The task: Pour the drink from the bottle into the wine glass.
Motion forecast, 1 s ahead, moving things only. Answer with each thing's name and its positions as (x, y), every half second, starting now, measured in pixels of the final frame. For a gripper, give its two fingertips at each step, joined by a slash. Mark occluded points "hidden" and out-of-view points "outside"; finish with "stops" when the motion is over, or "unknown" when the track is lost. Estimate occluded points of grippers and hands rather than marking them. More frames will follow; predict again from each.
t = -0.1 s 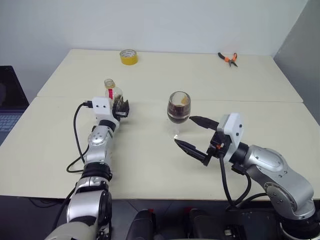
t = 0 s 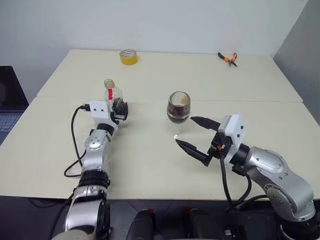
left gripper: (102, 101)/(126, 102) (106, 124)/(128, 125) (114, 125)/(135, 127)
right gripper: (175, 140)/(190, 118) (203, 133)/(223, 125) (219, 134)/(241, 133)

